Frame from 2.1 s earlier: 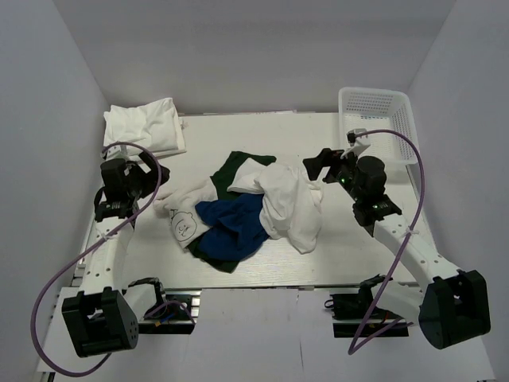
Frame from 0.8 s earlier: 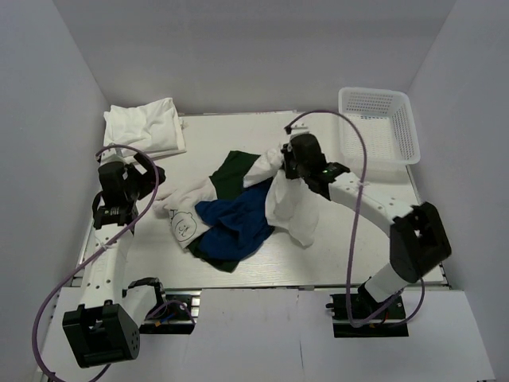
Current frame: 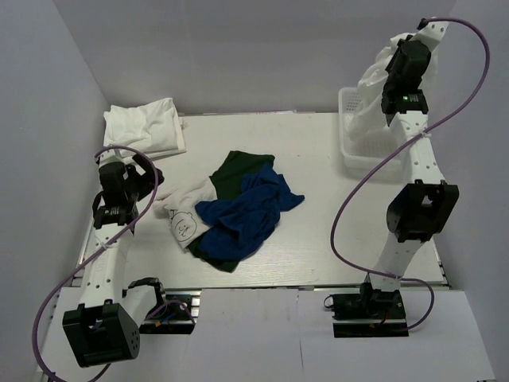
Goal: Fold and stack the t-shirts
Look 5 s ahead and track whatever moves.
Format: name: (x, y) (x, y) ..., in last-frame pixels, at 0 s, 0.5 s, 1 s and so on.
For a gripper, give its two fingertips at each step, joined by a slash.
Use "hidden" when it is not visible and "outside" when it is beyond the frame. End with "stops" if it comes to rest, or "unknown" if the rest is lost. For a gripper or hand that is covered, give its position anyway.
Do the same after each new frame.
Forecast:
plain white t-shirt: (385, 89) (380, 128) stops
blue t-shirt: (247, 213) (247, 213) (247, 213) (246, 213) (274, 171) (324, 124) (395, 99) (377, 129) stops
robot's left gripper: (138, 186)/(159, 171) (141, 186)/(162, 172) (145, 185)/(165, 171) (146, 185)/(166, 171) (146, 186)/(166, 172) (144, 187)/(165, 173) (147, 191)/(166, 176) (143, 219)/(158, 197) (151, 217)/(162, 201) (168, 205)/(168, 205) (166, 199)/(166, 199)
robot's right gripper: (403, 54)/(407, 55) (356, 106)/(379, 110) (257, 151)/(275, 139) (249, 203)/(267, 191) (269, 169)/(269, 169) (355, 72)/(355, 72) (413, 66)/(413, 66) (347, 95)/(371, 96) (260, 133)/(278, 123) (232, 162)/(247, 150) (238, 158)/(238, 158)

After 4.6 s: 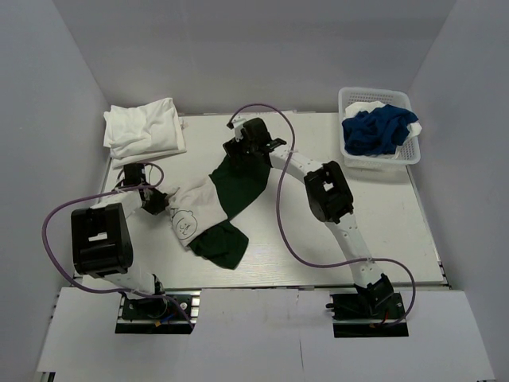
green and white Charlie Brown t-shirt: (216, 206) (216, 208) (214, 175) (213, 154) (220, 170) (232, 196) (243, 220) (244, 220) (247, 219) (259, 217) (264, 216)
robot's left gripper: (168, 205)/(168, 205) (165, 195)/(165, 195) (148, 153)/(148, 153) (101, 120)/(101, 120) (75, 99)/(75, 99) (160, 162)/(175, 147) (169, 181)/(187, 165) (172, 204)/(192, 191) (186, 216)/(186, 216) (173, 207)/(173, 207) (144, 207)/(165, 193)
robot's right gripper: (231, 162)/(246, 150) (239, 161)/(239, 161) (281, 120)/(281, 120) (338, 84)/(338, 84) (395, 40)/(395, 40) (308, 113)/(313, 113) (287, 148)/(310, 143) (255, 207)/(275, 202) (285, 215)/(307, 218) (315, 206)/(336, 215) (321, 203)/(342, 212)

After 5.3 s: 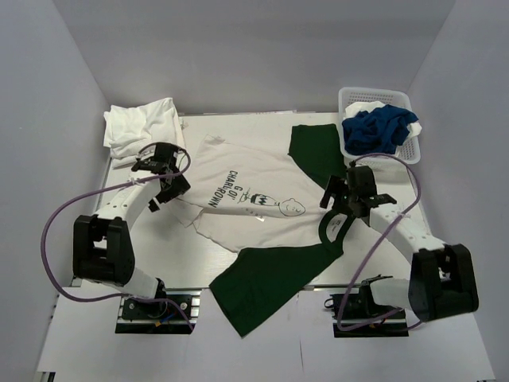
green and white Charlie Brown t-shirt: (266, 215) (268, 215) (270, 214) (275, 215) stops
robot's left gripper: (159, 208)/(180, 194) (180, 229)/(199, 215) (191, 224)/(191, 224) (174, 250)/(174, 250) (169, 231)/(189, 213) (191, 171)/(206, 164) (203, 166)/(203, 166) (254, 198)/(254, 198) (243, 203)/(267, 204) (256, 189)/(277, 196) (262, 190)/(275, 198)
robot's right gripper: (320, 203)/(343, 209) (289, 218)/(310, 217) (295, 216)/(317, 219) (318, 205)/(339, 214) (325, 208)/(347, 215) (307, 206)/(330, 207) (309, 209)/(332, 211) (315, 212)/(337, 216) stops

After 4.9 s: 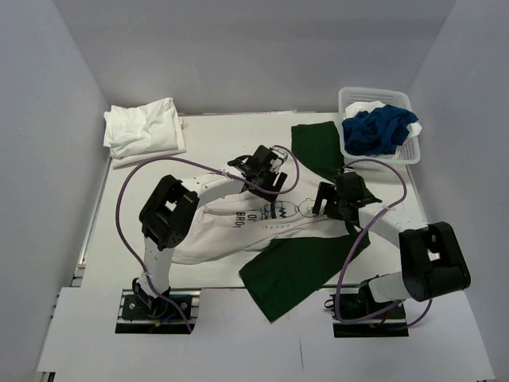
green and white Charlie Brown t-shirt: (277, 217) (277, 217) (275, 214) (273, 208) (273, 205) (273, 205) (269, 210) (263, 215) (262, 215) (263, 211) (263, 203)
robot's left gripper: (258, 189)/(275, 199) (268, 193)/(268, 193) (213, 162)/(213, 162) (194, 139)/(194, 139) (183, 137)/(205, 138) (201, 182)/(223, 176) (195, 197)/(216, 186) (175, 210)/(196, 199) (187, 182)/(207, 172) (192, 168)/(213, 160) (197, 155)/(218, 148)
robot's right gripper: (314, 209)/(336, 214) (314, 208)/(336, 213) (314, 205)/(337, 210) (320, 204)/(342, 210) (319, 205)/(342, 209) (312, 207)/(334, 211) (315, 205)/(338, 211) (319, 196)/(341, 203) (300, 165)/(322, 169) (290, 155)/(311, 157) (299, 142)/(319, 144)

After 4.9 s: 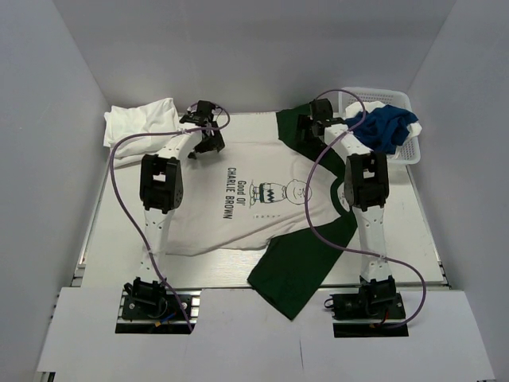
green and white Charlie Brown t-shirt: (263, 203) (263, 203) (263, 203) (263, 203) (270, 199) (274, 198) (274, 198) (273, 200) (271, 202) (269, 203) (269, 198)
robot's left gripper: (196, 157)/(217, 151) (200, 146)/(222, 139) (192, 207)/(213, 196) (195, 210)/(216, 198) (200, 195)/(220, 184) (181, 209)/(202, 194) (163, 250)/(179, 232) (174, 238)/(174, 238) (171, 244)/(171, 244) stops
robot's right gripper: (299, 142)/(319, 144) (298, 144)/(321, 141) (308, 223)/(330, 224) (309, 229)/(330, 235) (326, 218)/(345, 231) (326, 210)/(348, 216) (291, 229)/(312, 221) (279, 263)/(298, 247) (282, 300)/(297, 282) (295, 297)/(301, 292) (300, 267)/(300, 267)

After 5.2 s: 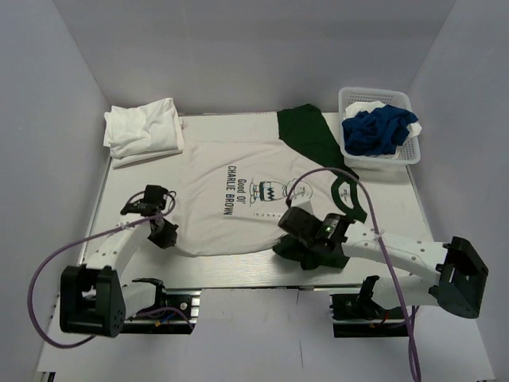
green and white Charlie Brown t-shirt: (269, 196) (268, 186) (267, 178) (267, 174) (267, 172) (267, 172) (263, 173) (260, 176) (259, 188) (261, 211) (261, 214)
robot's left gripper: (173, 243)/(173, 243) (180, 205)/(180, 205) (178, 187)/(178, 187) (178, 179)/(181, 175) (165, 187)/(178, 168) (179, 197)/(194, 179) (175, 200)/(190, 183) (171, 203)/(187, 187) (168, 215)/(183, 197) (163, 250)/(179, 230) (157, 193)/(175, 173)
robot's right gripper: (303, 244)/(303, 244) (312, 197)/(312, 197) (315, 171)/(315, 171) (312, 158)/(313, 158) (301, 167)/(324, 162) (284, 185)/(305, 184) (290, 154)/(311, 155) (295, 168)/(317, 169) (300, 208)/(321, 214) (314, 234)/(336, 244) (322, 181)/(347, 188)

